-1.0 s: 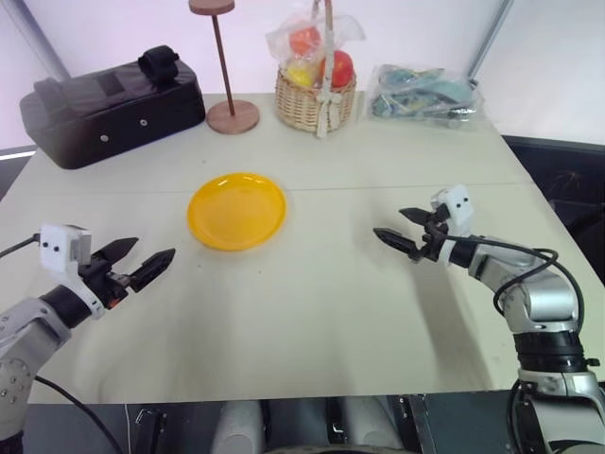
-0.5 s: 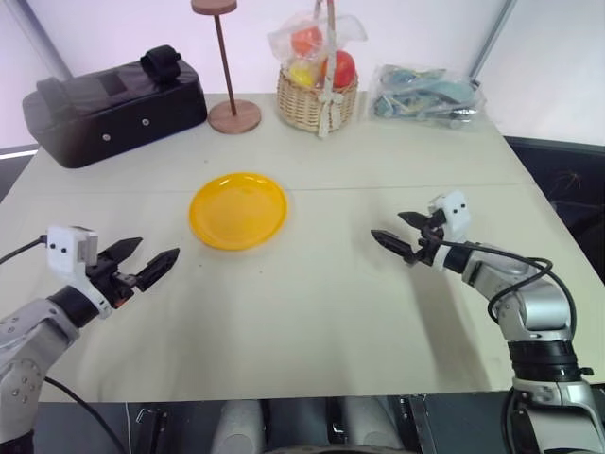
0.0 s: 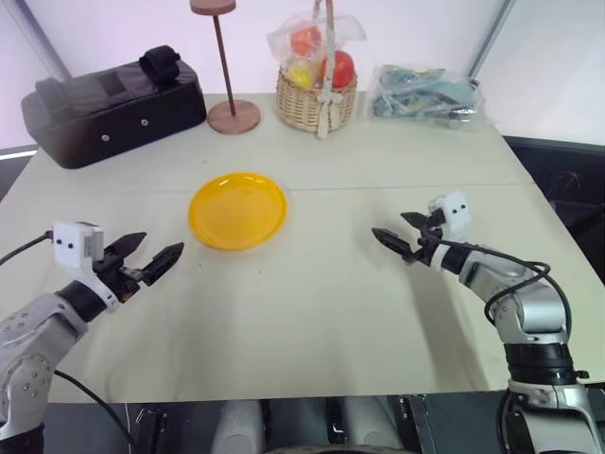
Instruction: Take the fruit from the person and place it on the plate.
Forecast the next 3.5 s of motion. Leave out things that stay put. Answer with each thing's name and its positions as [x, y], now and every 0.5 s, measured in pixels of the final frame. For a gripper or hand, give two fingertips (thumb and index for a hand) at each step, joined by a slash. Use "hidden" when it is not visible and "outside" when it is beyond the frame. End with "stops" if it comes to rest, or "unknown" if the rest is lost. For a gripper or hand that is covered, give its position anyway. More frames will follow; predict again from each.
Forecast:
yellow pear: hidden hidden [485, 75] [374, 92] [264, 108] [216, 124] [215, 139] [213, 171]
left gripper: [147, 233]/[183, 243] [150, 233]/[187, 244] [151, 226]/[188, 238] [159, 204]/[196, 217] [167, 181]/[204, 197] [199, 159]/[234, 175] [215, 159]/[244, 166] [210, 186]/[232, 193]
right gripper: [400, 214]/[372, 229] [401, 213]/[372, 227] [395, 208]/[367, 224] [382, 195]/[360, 219] [369, 182]/[352, 213] [359, 182]/[342, 213] [358, 188]/[339, 218] [357, 206]/[338, 237]
person's hand: outside outside [519, 57]/[447, 66] [400, 78]/[343, 73] [281, 99]/[238, 81] [233, 120]/[194, 95] [233, 141]/[194, 113] [378, 155]/[358, 142]

